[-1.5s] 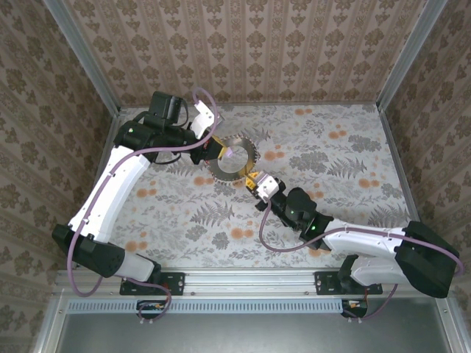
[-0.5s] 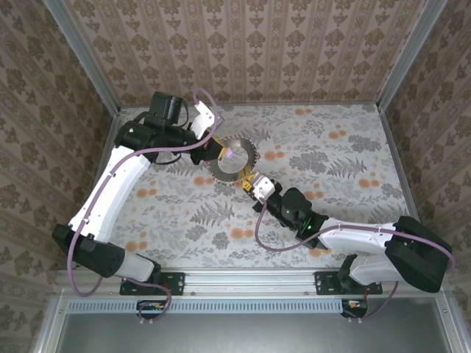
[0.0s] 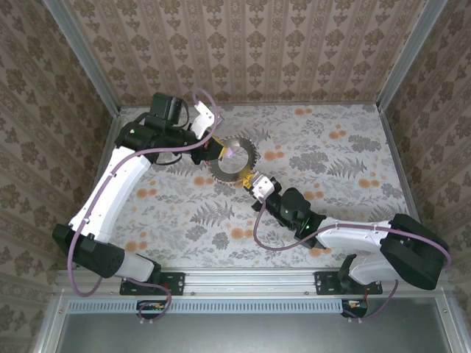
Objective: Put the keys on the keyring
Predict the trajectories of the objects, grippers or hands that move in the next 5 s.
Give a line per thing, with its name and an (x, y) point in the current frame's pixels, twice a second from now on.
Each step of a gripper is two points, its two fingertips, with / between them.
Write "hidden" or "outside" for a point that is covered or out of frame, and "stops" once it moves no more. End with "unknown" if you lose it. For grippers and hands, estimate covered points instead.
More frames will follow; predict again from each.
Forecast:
metal keyring disc with tagged keys: (233, 160) (235, 162) (237, 165) (249, 175) (265, 187) (269, 199) (269, 210) (261, 203) stops
robot's left gripper: (224, 148)/(225, 149) (218, 147)/(219, 147) (221, 157)/(224, 156) (230, 171)/(235, 169) (224, 188)/(233, 185) (218, 181)/(227, 180) (213, 170)/(221, 171) (230, 179)/(233, 187) (248, 186)/(249, 196) (257, 191)/(256, 200) (258, 197)/(258, 203)
robot's right gripper: (245, 178)/(246, 177) (250, 174)/(251, 173) (257, 175)/(257, 175) (261, 177)/(261, 176) (265, 183)/(265, 183) (261, 190)/(261, 190) (256, 200)/(257, 200) stops

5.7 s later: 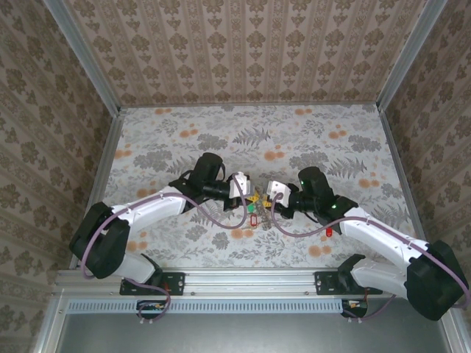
metal keyring disc with tagged keys: (262, 206) (260, 204) (259, 204) (260, 204) (259, 204) (259, 206) (261, 207) (260, 204) (257, 202) stops
robot's left gripper: (258, 198)/(258, 198) (259, 196)/(259, 196) (259, 195)/(259, 200) (259, 197)/(259, 197) (259, 197)/(259, 197) (259, 198)/(259, 198) (258, 196)/(258, 196) (258, 195)/(258, 195) (254, 191)/(254, 191) stops
robot's right gripper: (263, 202)/(264, 198) (262, 196)/(262, 195) (262, 196)/(262, 196) (262, 197)/(262, 196) (271, 197)/(274, 190) (274, 196)/(279, 189) (294, 179)/(302, 177) (309, 182)/(317, 183) (332, 204)/(338, 208) (326, 215)/(334, 218) (324, 221)/(332, 223)

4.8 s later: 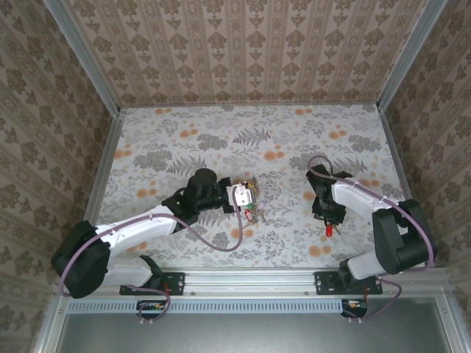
key with red tag: (331, 229) (328, 229) (317, 221) (315, 218) (318, 218) (318, 218) (318, 218) (306, 208) (280, 194) (266, 195) (261, 193)
robot's right gripper: (324, 218)/(332, 221) (325, 220)/(327, 220) (310, 213)/(311, 213) (309, 211)/(311, 212) (313, 210)/(318, 211) (315, 211)/(318, 211) (316, 211)/(318, 211) (305, 198)/(306, 198) (284, 190)/(284, 190) (266, 190)/(267, 190) (259, 188)/(260, 188)

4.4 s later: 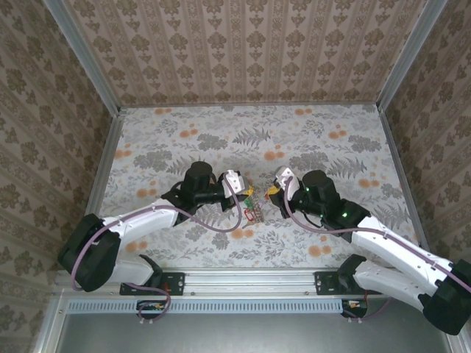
key with red tag: (267, 196) (262, 194) (257, 192) (257, 192) (260, 194) (263, 195) (266, 195) (263, 190) (268, 182) (265, 185) (262, 188)
robot's left gripper: (252, 190)/(252, 190) (253, 189)/(253, 189) (253, 187)/(253, 187) (252, 184)/(252, 184) stops
robot's right gripper: (268, 192)/(269, 191) (260, 188)/(261, 188) (257, 188)/(257, 188) (259, 181)/(259, 181) (262, 180)/(263, 180) (262, 179)/(262, 179) (262, 181)/(266, 179) (264, 182)/(270, 178) (270, 176)/(275, 171) (261, 184)/(264, 177) (259, 182)/(261, 174)

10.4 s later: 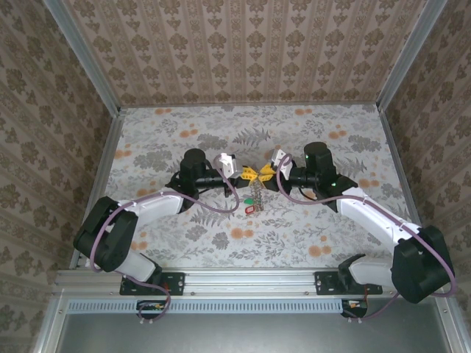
key with red tag: (259, 182) (260, 182) (260, 182) (261, 182) (268, 185) (270, 190) (268, 189) (267, 189) (266, 187) stops
robot's right gripper: (259, 178)/(261, 171) (260, 179)/(263, 172) (259, 177)/(260, 173) (260, 175)/(260, 174) (267, 180)/(267, 179) (268, 184)/(268, 184) (266, 183)/(266, 183) (264, 182)/(264, 181) (264, 183)/(265, 179) (265, 177)/(266, 173) (265, 176)/(267, 171)

